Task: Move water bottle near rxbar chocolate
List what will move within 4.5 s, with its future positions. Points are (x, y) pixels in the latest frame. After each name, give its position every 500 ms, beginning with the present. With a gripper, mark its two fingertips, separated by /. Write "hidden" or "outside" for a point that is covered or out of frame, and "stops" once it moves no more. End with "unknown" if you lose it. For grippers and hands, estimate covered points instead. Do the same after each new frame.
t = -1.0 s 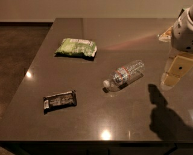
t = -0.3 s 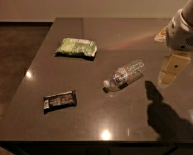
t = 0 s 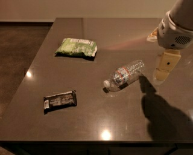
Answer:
clear plastic water bottle: (125, 74) (125, 74) (125, 74) (124, 75) (120, 75) (113, 74) (101, 75) (93, 80) (87, 83) (86, 85)
robot gripper: (157, 82)/(148, 39) (151, 83)/(137, 44) (146, 86)/(130, 51) (138, 82)/(128, 61) (131, 78)/(125, 65) (125, 77)/(119, 66) (114, 79)/(108, 67) (104, 85)/(100, 72) (98, 87)/(96, 74) (96, 89)/(94, 76)

